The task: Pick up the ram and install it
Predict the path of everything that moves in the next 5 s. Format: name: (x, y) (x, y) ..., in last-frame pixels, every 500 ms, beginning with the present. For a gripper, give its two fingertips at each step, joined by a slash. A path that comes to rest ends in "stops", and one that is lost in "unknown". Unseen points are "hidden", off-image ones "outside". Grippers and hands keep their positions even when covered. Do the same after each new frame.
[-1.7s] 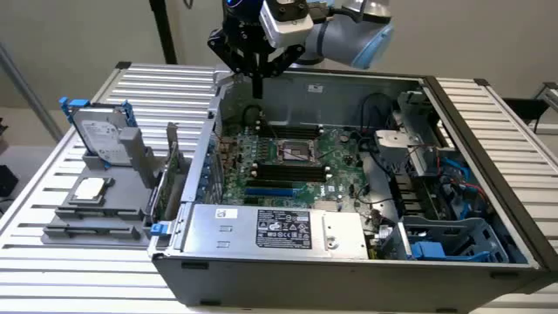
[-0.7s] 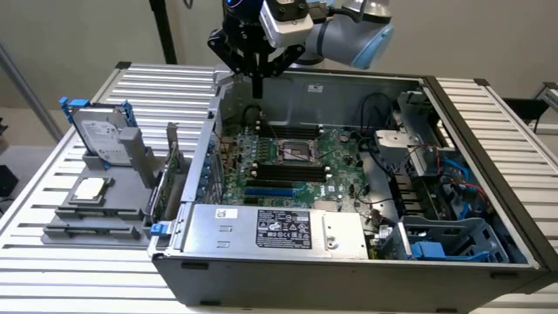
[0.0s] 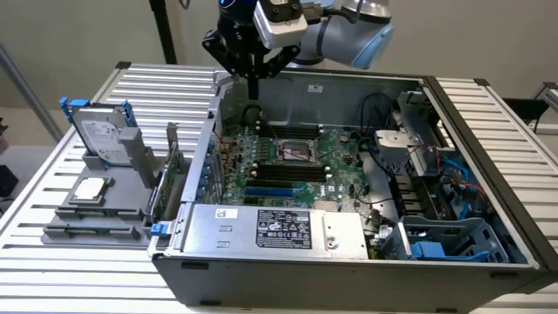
gripper: (256, 95)/(256, 95) (246, 97)/(245, 97) (232, 99)/(232, 99) (218, 101)/(217, 101) (203, 103)/(203, 103) (191, 106)/(190, 106) (179, 108)/(178, 108) (167, 111)/(166, 111) (154, 114)/(154, 114) (141, 116)/(141, 116) (129, 119)/(129, 119)

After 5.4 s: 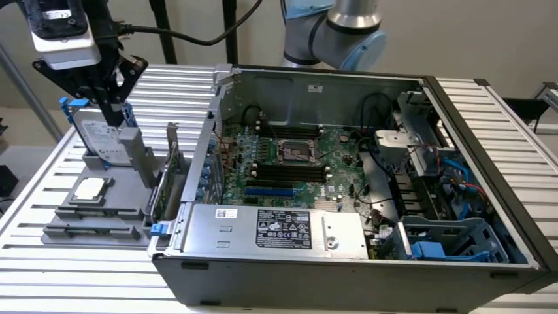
gripper: (121, 122)/(120, 121) (107, 124)/(106, 124) (90, 127)/(90, 127) (74, 130)/(74, 130) (63, 133)/(63, 133) (59, 137)/(59, 137) (57, 139)/(57, 139) stops

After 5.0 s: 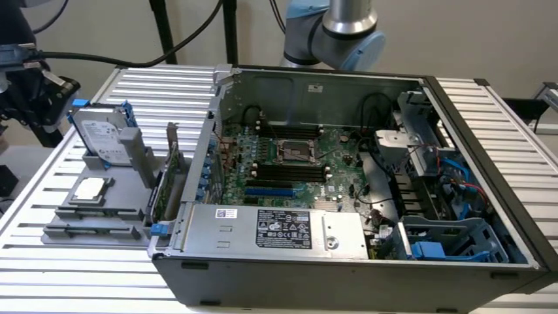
gripper: (56, 142)/(56, 142) (52, 150)/(51, 150) (53, 152)/(53, 152) (55, 154)/(55, 154) (57, 154)/(56, 154) (58, 154)/(57, 154) stops

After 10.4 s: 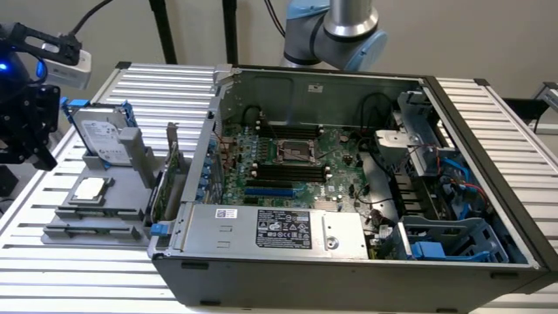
gripper: (48, 165)/(48, 165) (47, 170)/(47, 170) (48, 173)/(48, 173) (52, 175)/(52, 175) (57, 173)/(52, 180) (62, 172)/(51, 188) (64, 177)/(54, 193) (67, 181)/(58, 197) (70, 185)/(61, 201) (73, 189)/(64, 205) (76, 193)/(67, 209)

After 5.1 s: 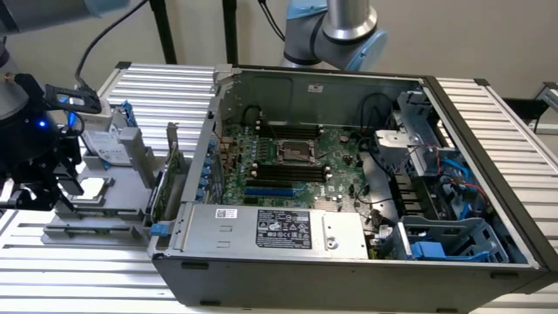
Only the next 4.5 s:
gripper: (76, 193)/(68, 209) (79, 197)/(70, 213) (81, 200)/(73, 216) (84, 204)/(76, 219) (86, 207)/(79, 222) (89, 210)/(81, 225) (91, 213)/(84, 228) (93, 216)/(86, 231) (95, 219)/(88, 234) (97, 222)/(90, 237)

